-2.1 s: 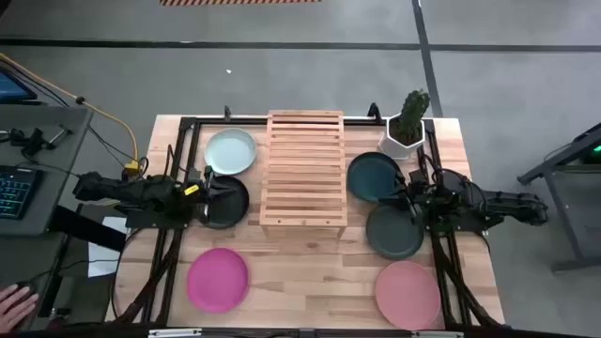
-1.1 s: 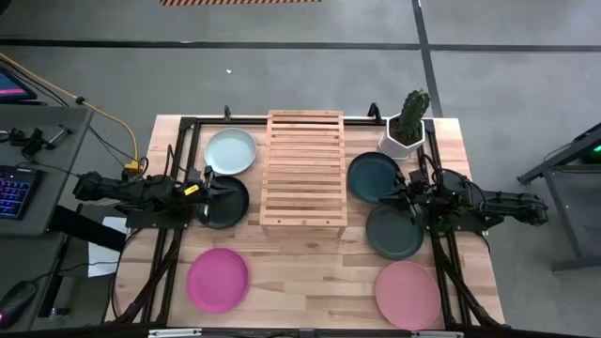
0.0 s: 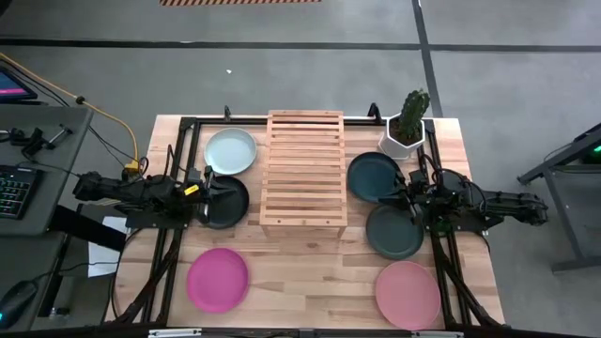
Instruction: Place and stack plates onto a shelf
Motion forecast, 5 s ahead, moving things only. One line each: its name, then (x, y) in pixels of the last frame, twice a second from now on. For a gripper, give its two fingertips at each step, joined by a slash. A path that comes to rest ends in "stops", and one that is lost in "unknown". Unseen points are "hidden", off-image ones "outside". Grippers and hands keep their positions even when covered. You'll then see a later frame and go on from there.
robot's right gripper: (378, 199)/(378, 199) (378, 199)/(378, 199) (378, 199)/(378, 199) (378, 199)/(378, 199) (378, 199)/(378, 199) (389, 174)/(389, 174) (377, 181)/(377, 179) (378, 202)/(379, 199) (380, 244)/(381, 242) (387, 252)/(389, 249) (381, 255)/(382, 251)

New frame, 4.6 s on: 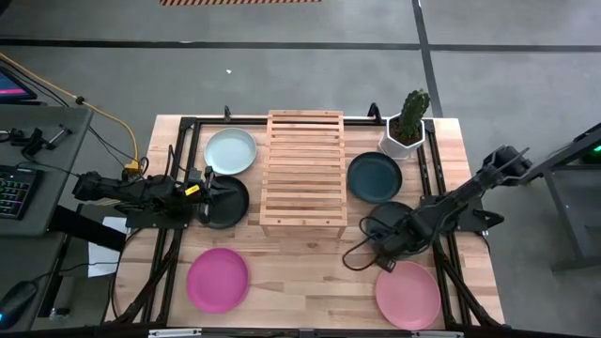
dark grey-green plate: (394, 230) (394, 230) (394, 230) (395, 228) (393, 227) (385, 224) (376, 187) (342, 136) (318, 122) (309, 126) (302, 132)
robot's right gripper: (386, 249)/(388, 246) (378, 254)/(380, 251) (377, 255)/(381, 248) (379, 252)/(382, 248) (385, 246)/(385, 246) (393, 245)/(393, 245) (373, 215)/(373, 215) (347, 161)/(347, 161) (327, 148)/(327, 148) (320, 156)/(320, 156) (317, 157)/(317, 157)

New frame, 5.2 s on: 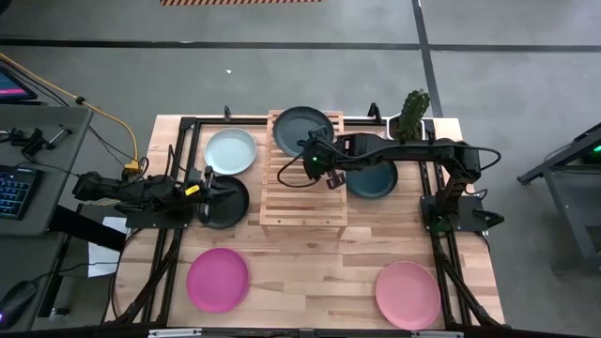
robot's left gripper: (237, 190)/(237, 190) (237, 190)/(237, 190) (237, 190)/(237, 190) (237, 190)/(237, 190) (237, 189)/(237, 189) (234, 183)/(234, 183) (234, 181)/(234, 181) (228, 162)/(230, 164) (224, 166)/(230, 169) (232, 164)/(238, 167) (238, 167)/(244, 171)
robot's right gripper: (317, 157)/(317, 157) (318, 159)/(316, 155) (330, 158)/(328, 150) (371, 181)/(372, 172) (359, 202)/(360, 192) (356, 195)/(357, 185) (355, 193)/(357, 183) (355, 194)/(356, 184) (350, 197)/(351, 188) stops

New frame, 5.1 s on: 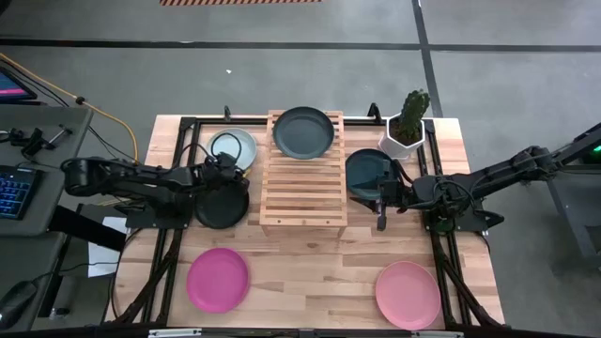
light blue plate: (230, 151) (228, 149) (220, 151) (220, 151) (220, 147) (229, 154) (257, 183) (282, 205) (292, 201) (298, 198) (298, 197)
robot's left gripper: (238, 167)/(243, 171) (235, 166)/(241, 170) (238, 164)/(239, 165) (243, 162)/(243, 162) (237, 158)/(237, 158) (240, 155)/(240, 155) (263, 201)/(263, 201) (279, 246)/(279, 246) (296, 235)/(296, 235) (297, 229)/(297, 231) (299, 224)/(299, 231)

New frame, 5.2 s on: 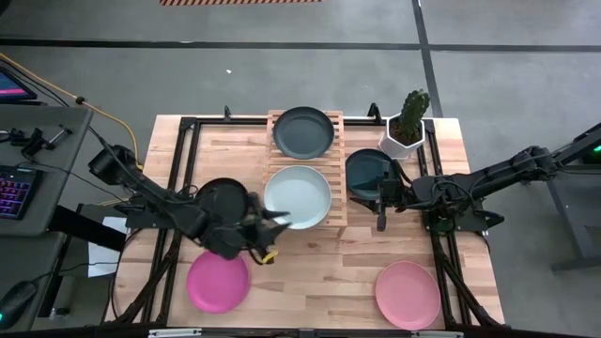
robot's left gripper: (289, 212)/(291, 220) (252, 184)/(253, 184) (260, 196)/(260, 196) (255, 199)/(255, 199) (259, 204)/(259, 204) (264, 201)/(264, 201) (269, 196)/(269, 196) (262, 192)/(262, 192) (253, 191)/(253, 191) stops
robot's right gripper: (350, 198)/(351, 188) (350, 197)/(351, 188) (350, 197)/(351, 188) (350, 197)/(351, 187) (350, 196)/(351, 187) (350, 197)/(351, 187) (350, 197)/(351, 187) (350, 197)/(351, 187) (350, 197)/(351, 187) (364, 181)/(368, 174) (381, 186)/(388, 182)

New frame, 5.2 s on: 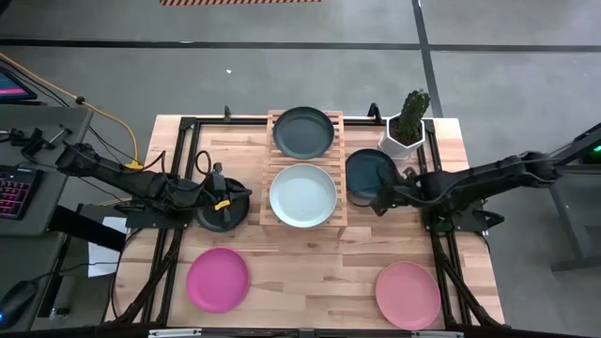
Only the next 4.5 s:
dark teal plate: (371, 174) (371, 174) (371, 174) (371, 174) (371, 174) (371, 174) (371, 174) (370, 174) (370, 175) (375, 161)
robot's right gripper: (377, 191)/(383, 186) (376, 200)/(380, 194) (376, 197)/(379, 190) (374, 199)/(376, 192) (369, 201)/(372, 193) (371, 199)/(372, 192) (371, 199)/(372, 195) (372, 199)/(372, 199) (365, 194)/(365, 194) (365, 184)/(365, 184)

